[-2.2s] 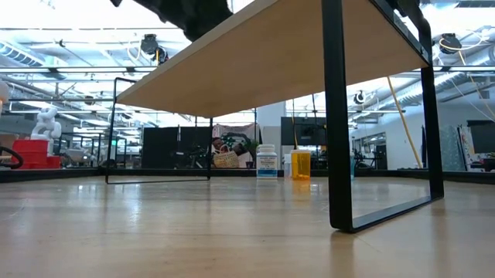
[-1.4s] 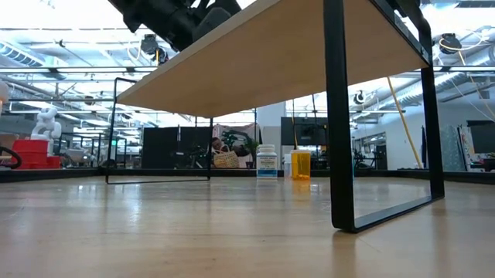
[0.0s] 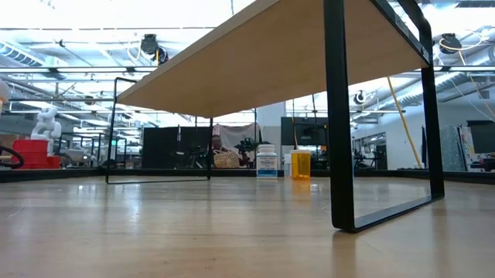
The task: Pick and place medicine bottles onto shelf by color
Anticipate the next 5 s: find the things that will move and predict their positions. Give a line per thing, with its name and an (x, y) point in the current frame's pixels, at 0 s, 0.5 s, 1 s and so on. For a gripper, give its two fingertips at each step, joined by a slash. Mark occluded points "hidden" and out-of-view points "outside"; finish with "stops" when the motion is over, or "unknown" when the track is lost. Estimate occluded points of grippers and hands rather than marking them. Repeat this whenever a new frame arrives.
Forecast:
small amber pill bottle: hidden hidden hidden hidden hidden hidden hidden hidden (239, 5) (239, 16) hidden
robot's left gripper: outside outside outside outside outside outside outside outside outside (235, 2)/outside (240, 17)/(243, 2)
robot's right gripper: outside outside outside outside outside outside outside outside (230, 9)/(231, 18) (231, 16)/(232, 25) (234, 31)/(235, 38)

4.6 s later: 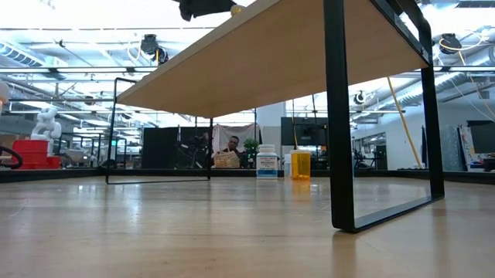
small amber pill bottle: (239, 19) hidden hidden hidden hidden hidden hidden (199, 41) hidden hidden hidden
robot's left gripper: (235, 4)/outside (242, 23)/(245, 9) (245, 29)/(248, 16) (245, 28)/(246, 19) (245, 27)/(246, 20) (245, 26)/(246, 19) (242, 28)/(243, 20) (219, 39)/(220, 33) (183, 57)/(187, 53) (180, 74)/(185, 71) (175, 71)/(180, 68)
robot's right gripper: (232, 20)/(233, 28) (234, 31)/(235, 38) (235, 34)/(236, 40) (235, 34)/(236, 40) (235, 34)/(236, 40) (235, 34)/(236, 40) (234, 30)/(237, 44) (239, 39)/(240, 54) (241, 45)/(242, 58) stops

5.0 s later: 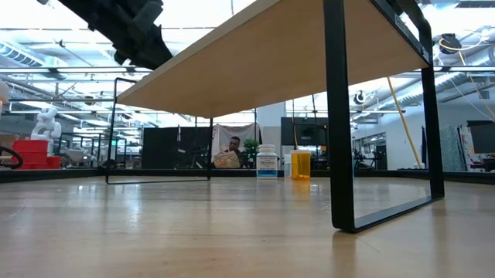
robot's left gripper: (175, 71)/(180, 68) (171, 74)/(176, 72) (172, 71)/(179, 66) (166, 45)/(173, 37) (163, 31)/(167, 21) outside outside outside outside outside outside
robot's right gripper: (242, 46)/(242, 58) (241, 46)/(242, 58) (241, 46)/(242, 58) (242, 47)/(243, 59) (240, 48)/(243, 60) (240, 0)/(245, 25) (263, 29)/(272, 43) (291, 96)/(301, 101) (302, 121)/(313, 125) (302, 127)/(313, 132) (294, 135)/(305, 138)

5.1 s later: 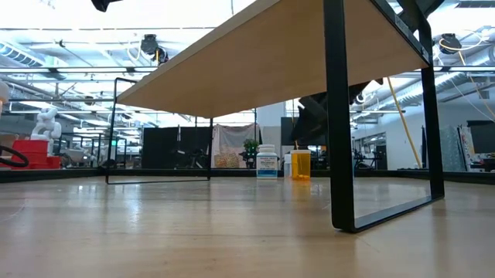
amber pill bottle with white cap: (300, 164) (300, 164) (300, 164) (300, 164) (298, 152) (296, 132) (282, 97) (262, 54) (246, 19) hidden hidden
robot's right gripper: (293, 136)/(303, 138) (296, 142)/(304, 142) (299, 152)/(306, 150) (299, 157)/(304, 155) (299, 156)/(303, 155) (295, 131)/(299, 133) (286, 67)/(290, 75) (265, 13)/(268, 27) (234, 24)/(239, 37) (226, 59)/(233, 67) (231, 66)/(238, 74)

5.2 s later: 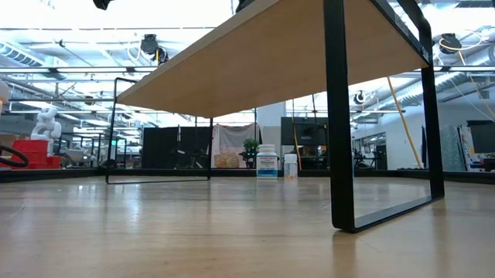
robot's left gripper: outside outside outside outside outside outside outside outside outside (28, 37)/outside (2, 111)/outside
robot's right gripper: (231, 69)/(238, 78) (230, 70)/(237, 79) (228, 69)/(236, 78) (223, 61)/(230, 73) (222, 61)/(229, 72) (218, 57)/(226, 67) (219, 17)/(227, 32) outside outside outside outside

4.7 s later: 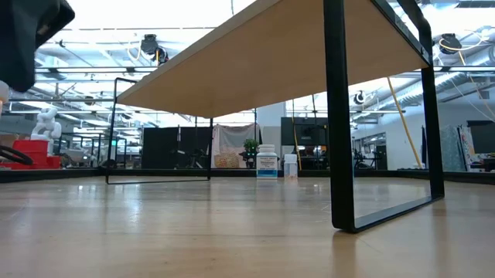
amber pill bottle with white cap: (0, 127) (1, 129) (7, 101) (37, 1) (135, 0) (169, 15) (181, 45) (184, 62) stops
robot's left gripper: (13, 72)/outside outside (0, 107)/outside outside outside (171, 5)/outside (185, 44)/(183, 33) (190, 64)/(189, 54) (188, 65)/(187, 53) (191, 64)/(189, 51) (197, 42)/(197, 27)
robot's right gripper: outside outside outside outside outside outside outside/(281, 2) stops

